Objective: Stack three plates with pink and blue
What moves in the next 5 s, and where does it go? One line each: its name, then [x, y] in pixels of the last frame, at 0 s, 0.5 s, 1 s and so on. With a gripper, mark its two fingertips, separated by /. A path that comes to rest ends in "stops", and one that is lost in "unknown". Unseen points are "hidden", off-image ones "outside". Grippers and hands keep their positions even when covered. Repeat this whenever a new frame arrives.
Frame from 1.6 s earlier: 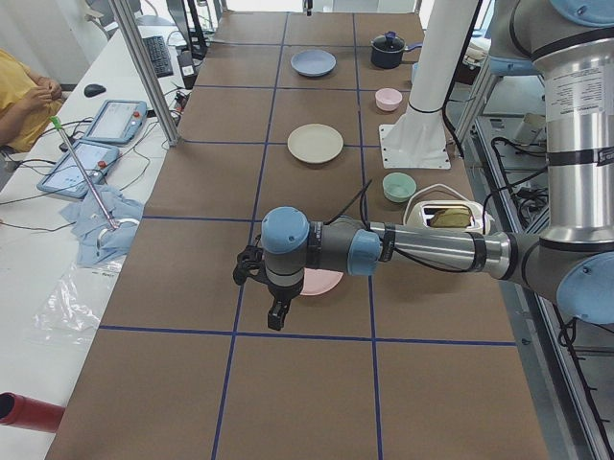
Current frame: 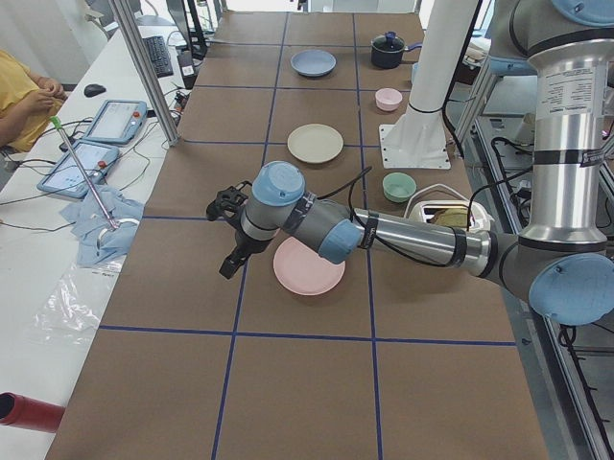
pink plate: [309, 264] [309, 264] [309, 264] [309, 264] [309, 264] [310, 262] [309, 243] [301, 199] [301, 171] [307, 151] [312, 139]
robot's left gripper: [229, 273]/[252, 249] [239, 292]/[259, 265] [264, 310]/[277, 281] [283, 304]/[293, 277] [291, 301]/[302, 276] [296, 297]/[304, 280] [300, 279]/[301, 278] [288, 231]/[289, 230] [288, 170]/[288, 169] [307, 154]/[307, 153] [309, 156]/[309, 155]

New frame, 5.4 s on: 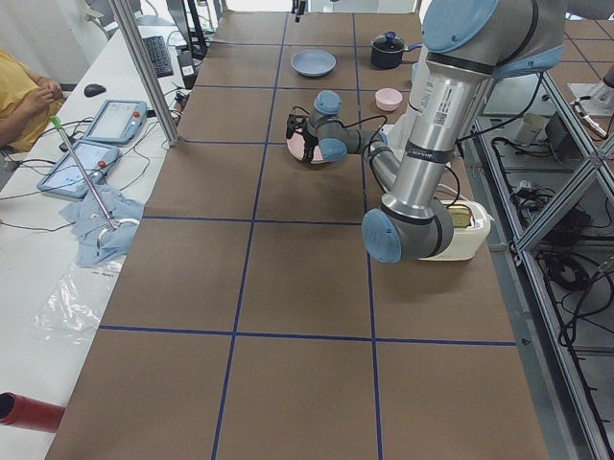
blue plate: [313, 63] [313, 63] [313, 63] [312, 64] [308, 67] [301, 73] [289, 83] [288, 96] [300, 112] [311, 129] [319, 139]
robot's left gripper: [304, 161]/[306, 149] [274, 185]/[284, 167] [261, 202]/[275, 184] [260, 201]/[274, 184] [260, 200]/[275, 183] [259, 200]/[274, 182] [242, 220]/[262, 202] [223, 261]/[248, 241] [222, 266]/[247, 246] [224, 267]/[248, 246] [227, 271]/[251, 249]
robot's right gripper: [299, 23]/[295, 16] [307, 34]/[304, 27] [314, 50]/[312, 43] [316, 55]/[314, 51] [310, 56]/[310, 55] [294, 53]/[294, 52] [283, 60]/[283, 60] [298, 91]/[298, 91] [318, 112]/[318, 112] [320, 118]/[320, 118] [304, 109]/[304, 102]

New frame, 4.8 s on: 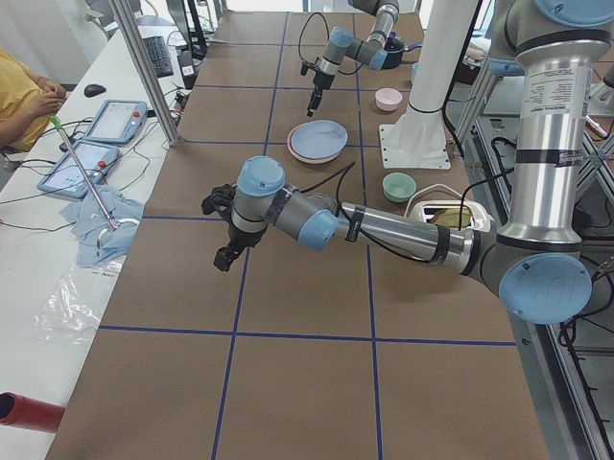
robot's left gripper: [226, 268]/[250, 247] [238, 291]/[260, 267] [253, 320]/[270, 291] [259, 325]/[275, 295] [263, 332]/[277, 301] stops
robot's right gripper: [310, 115]/[310, 110] [290, 94]/[291, 85] [280, 55]/[277, 46] [300, 25]/[295, 17] [317, 16]/[312, 8] stops

